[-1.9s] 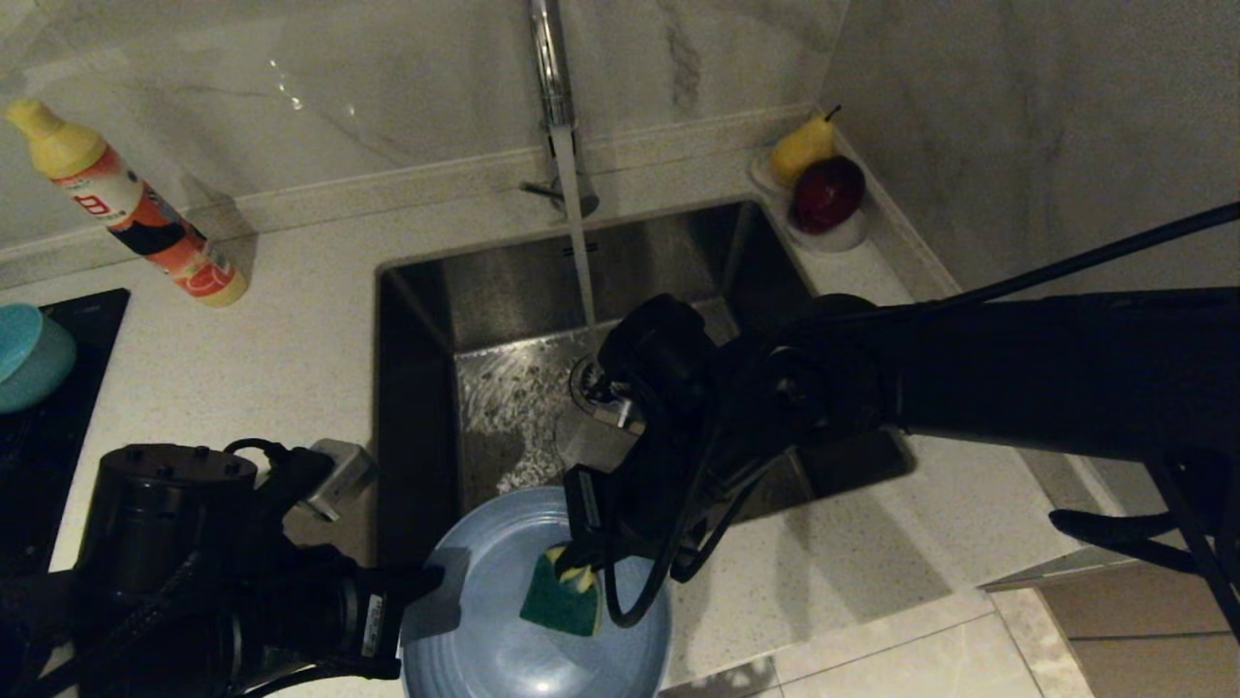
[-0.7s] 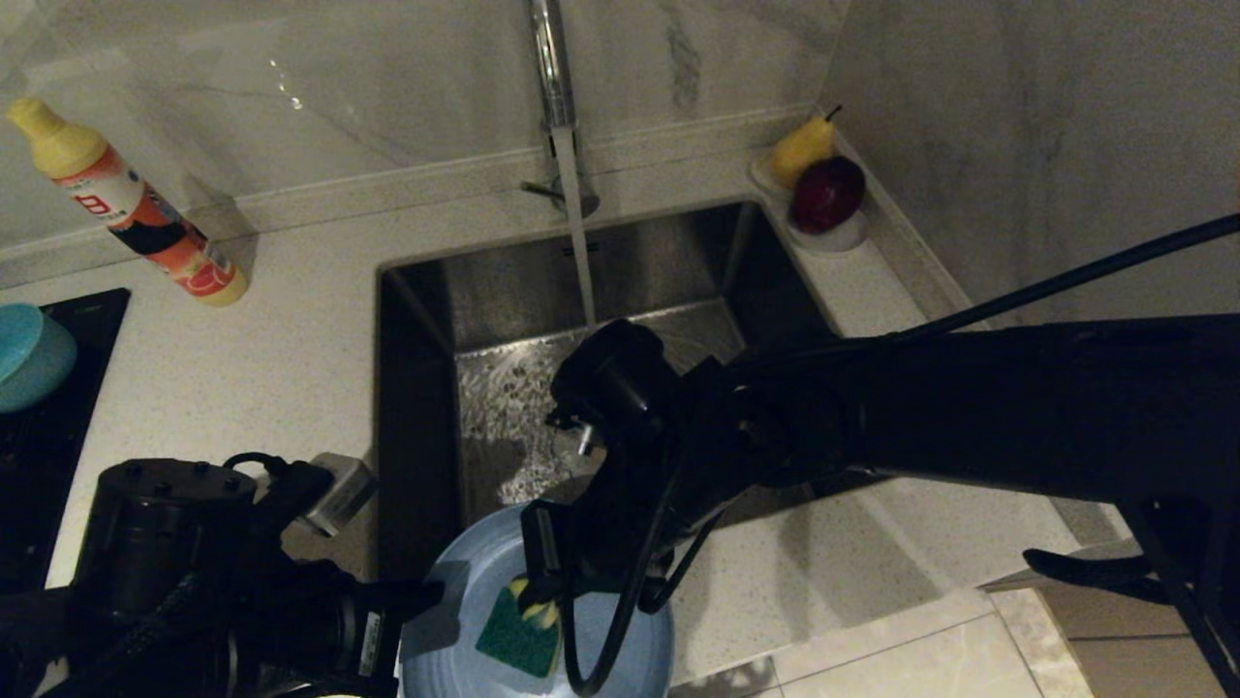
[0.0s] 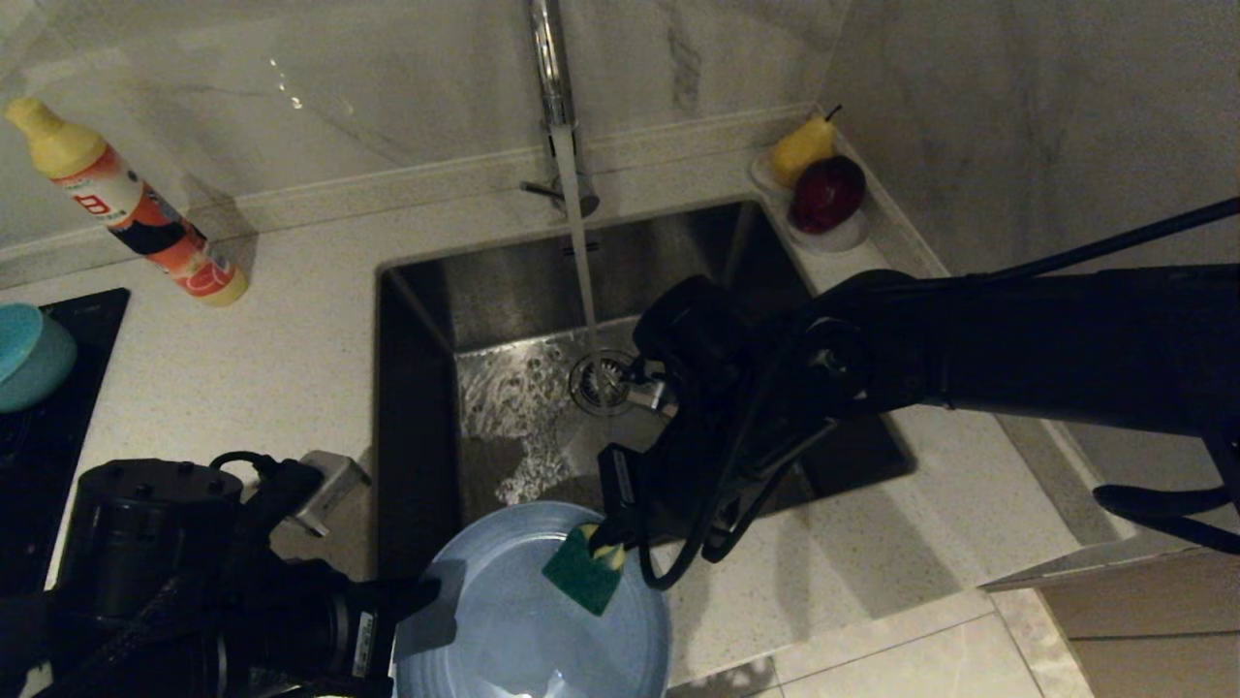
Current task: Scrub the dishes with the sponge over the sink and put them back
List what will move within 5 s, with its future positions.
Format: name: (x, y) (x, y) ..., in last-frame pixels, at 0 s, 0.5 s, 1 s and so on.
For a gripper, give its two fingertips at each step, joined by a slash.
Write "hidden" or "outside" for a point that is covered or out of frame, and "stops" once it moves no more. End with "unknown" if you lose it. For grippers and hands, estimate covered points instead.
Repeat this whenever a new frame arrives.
yellow and green sponge: (587, 566) (567, 605) (548, 643) (539, 645) (551, 575) (591, 565) (599, 649) (544, 694) (560, 676) (576, 657) (587, 654)
robot's right gripper: (582, 569)/(584, 569) (605, 614)/(607, 614) (555, 671)/(558, 671) (507, 652)/(510, 652) (526, 581)/(529, 582) (600, 553)/(601, 554) (606, 673)/(608, 673) outside (516, 658)/(519, 658) (575, 603)/(577, 603) outside

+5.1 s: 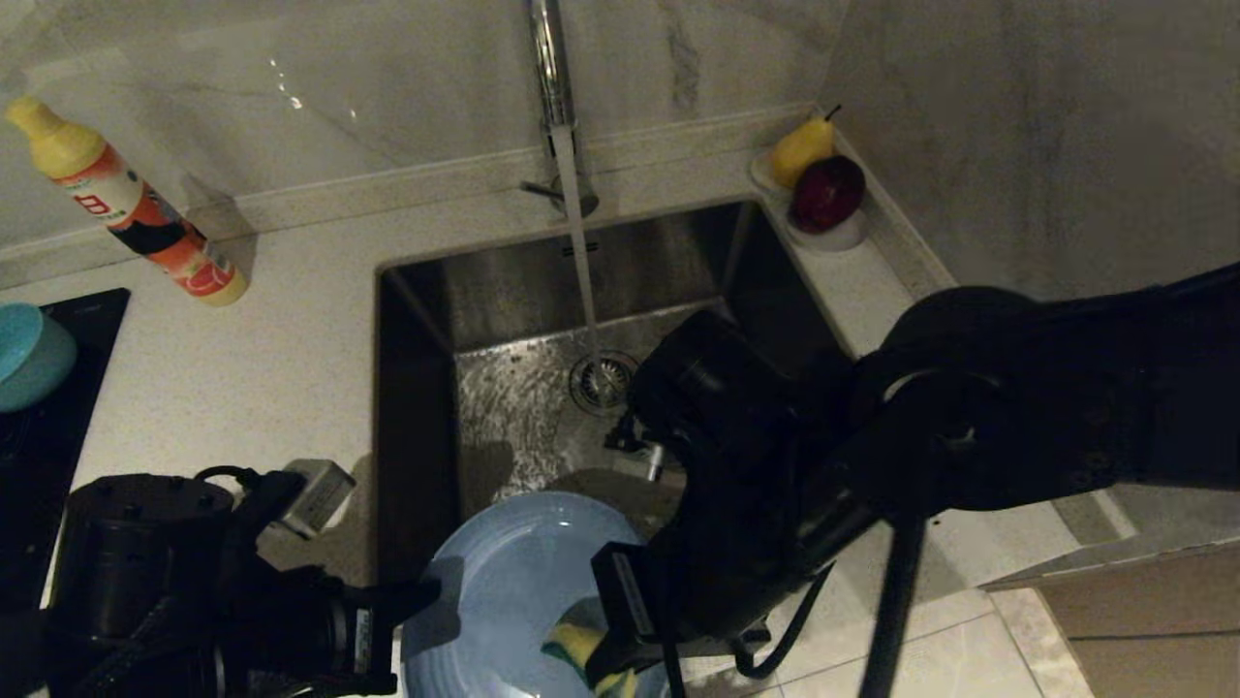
blue plate: (539, 626) (556, 537) (564, 448) (581, 428) (597, 409) (597, 396) (565, 399) (527, 396) (470, 366) (428, 348) (410, 351)
yellow and green sponge: (589, 659) (654, 483) (787, 370) (804, 394) (822, 418) (834, 437) (837, 446) (842, 460) (858, 493) (869, 517) (873, 526)
robot's left gripper: (431, 590)/(432, 590) (443, 519)/(444, 518) (451, 456)/(452, 455) (486, 411)/(487, 411) (506, 415)/(507, 415) (515, 408)/(516, 408) (503, 411)/(504, 410) (432, 393)/(433, 393) (369, 350)/(370, 350) (314, 318)/(316, 319) (292, 317)/(294, 317)
robot's right gripper: outside (649, 504)/(651, 505) (790, 380)/(791, 382) (829, 413)/(830, 415) (831, 438)/(832, 439) (837, 450)/(838, 452) (838, 458)/(839, 460) (847, 477)/(848, 479) (864, 510)/(865, 511) (880, 542)/(881, 544) (882, 546)/(883, 547)

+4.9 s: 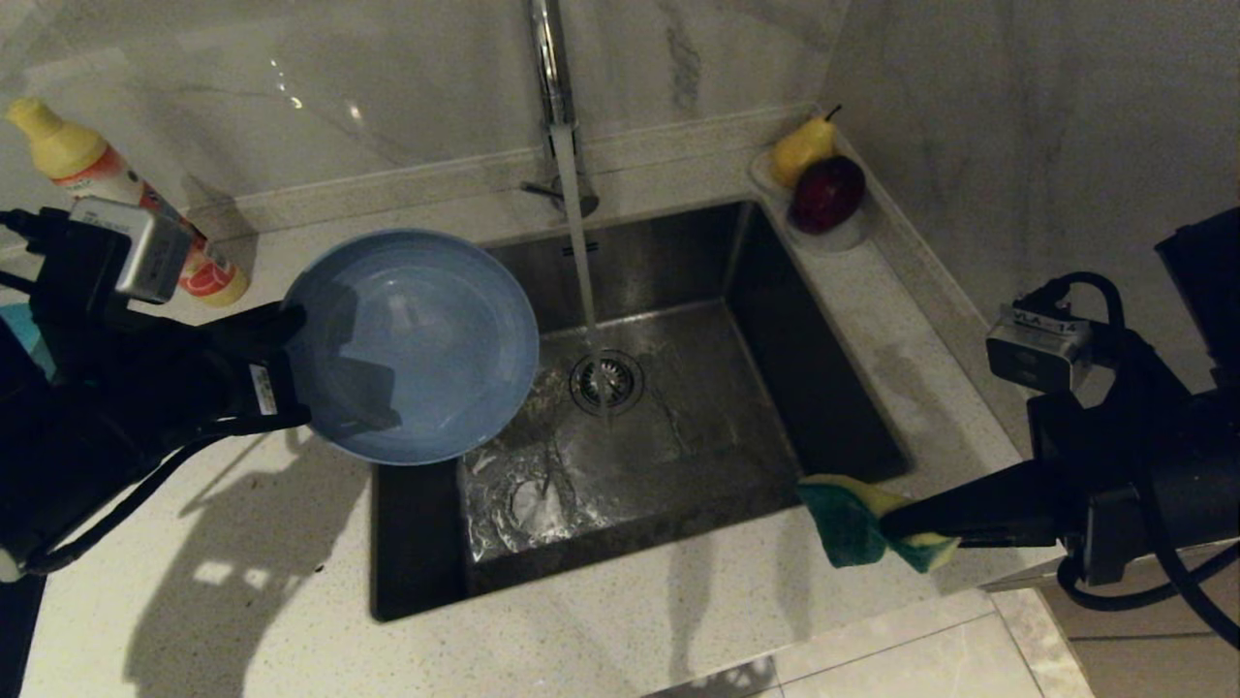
blue plate: (409, 347) (412, 362) (333, 338) (277, 357) (232, 392) (190, 425) (198, 436) stops
yellow and green sponge: (872, 523) (876, 533) (886, 544) (887, 549) (883, 552) (880, 555) (883, 558) (885, 561) (905, 545) (933, 550) (951, 558)
robot's left gripper: (293, 312)/(295, 312) (295, 336)/(297, 337) (224, 353)/(225, 353) (129, 394)/(131, 393) (71, 454)/(72, 453) (77, 487)/(78, 486) (47, 513)/(91, 465) (64, 403)/(112, 357) (200, 299)/(202, 299) (177, 255)/(179, 255) outside
robot's right gripper: (882, 545)/(883, 547) (885, 556)/(886, 557) (903, 572)/(904, 574) (906, 576)/(906, 577) (895, 581)/(896, 583) (893, 582)/(894, 583) (897, 586)/(898, 587) (899, 590)/(900, 591) (919, 572)/(920, 574) (950, 568)/(951, 570) (966, 589)/(967, 590)

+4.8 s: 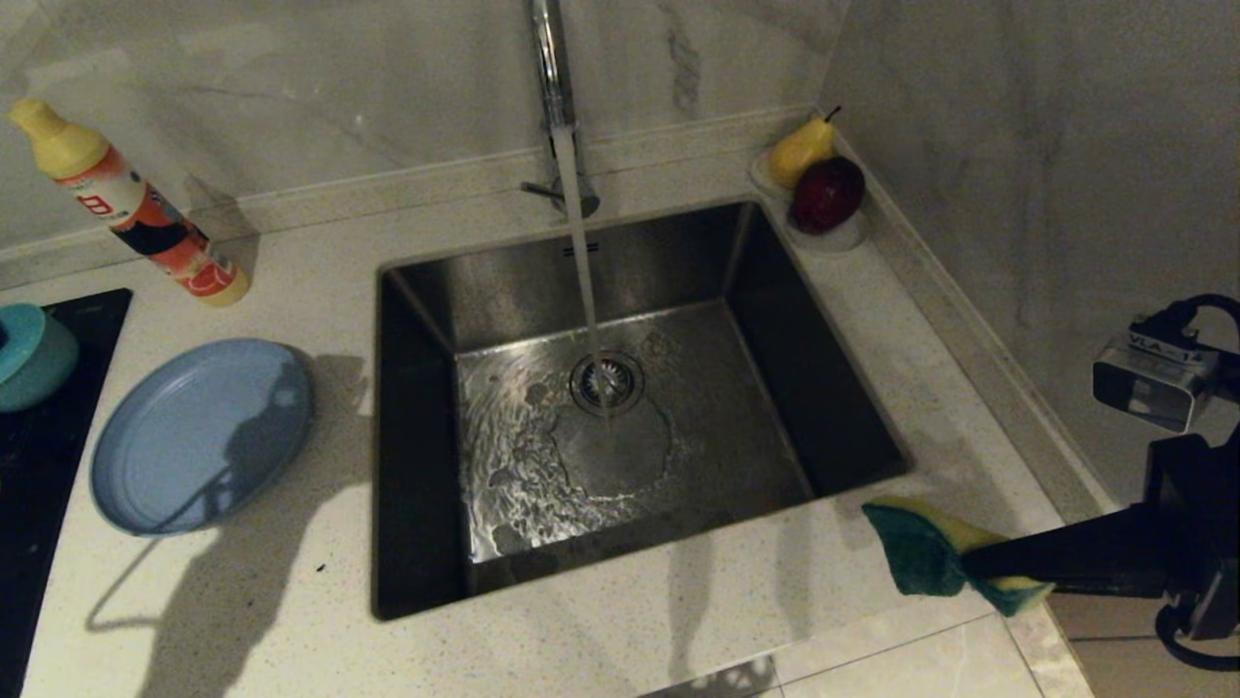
yellow and green sponge: (949, 553) (952, 566) (962, 574) (975, 580) (1001, 555) (1021, 547) (1030, 536) (1023, 519) (992, 512) (969, 492) (959, 456)
robot's right gripper: (965, 581)/(966, 582) (967, 598)/(968, 599) (981, 613)/(981, 614) (993, 613)/(993, 614) (1011, 590)/(1011, 590) (1039, 590)/(1040, 589) (1045, 594)/(1047, 592) (1036, 560)/(1038, 559) (998, 542)/(1000, 540) (975, 532)/(977, 531) (952, 483)/(954, 482)

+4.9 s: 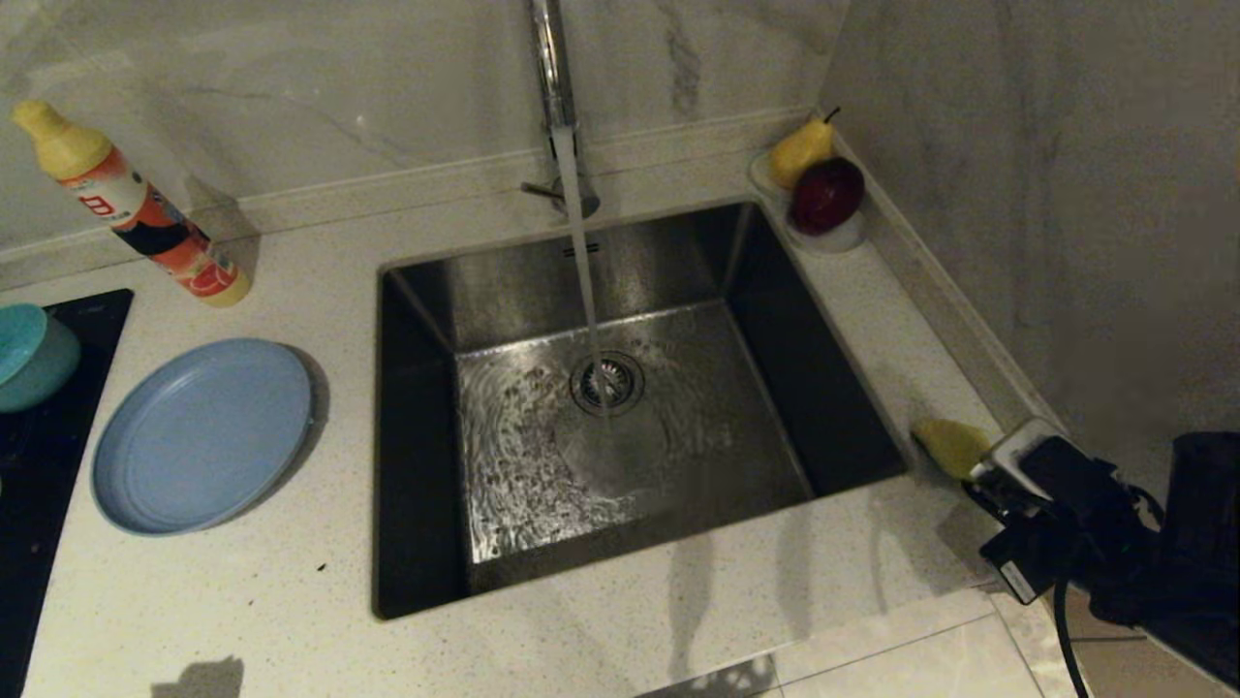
yellow and green sponge: (961, 459) (952, 448) (944, 438) (949, 434) (946, 430) (942, 427) (937, 429) stops
robot's right gripper: (958, 494)/(960, 492) (945, 471)/(947, 470) (943, 470)/(945, 468) (949, 470)/(951, 469) (943, 460)/(945, 459) (938, 462)/(939, 461) (917, 475)/(956, 442) (912, 485)/(974, 433) (918, 476)/(994, 416) (915, 471)/(997, 406) (916, 450)/(980, 408)

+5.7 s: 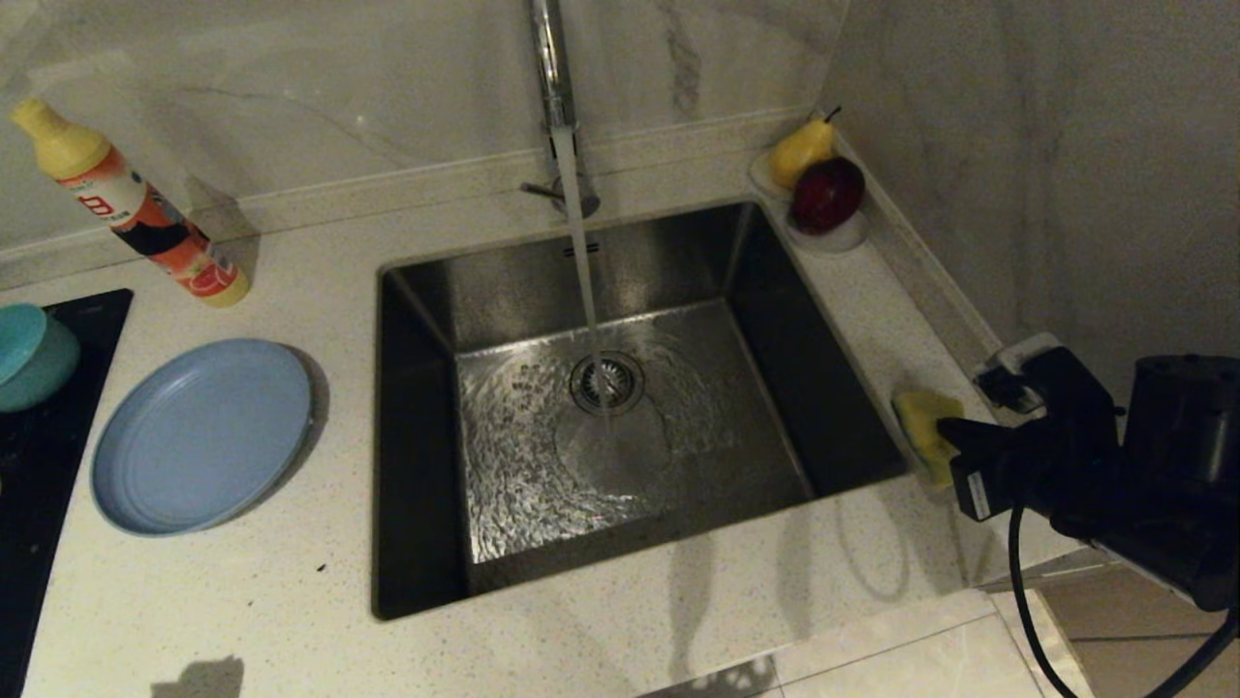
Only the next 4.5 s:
robot's right gripper: (932, 435)/(934, 434) (928, 452)/(930, 451) (927, 454)/(929, 453) (934, 428)/(935, 428) (947, 412)/(949, 412) (990, 434)/(992, 432) (1117, 513)/(1119, 512) outside outside outside

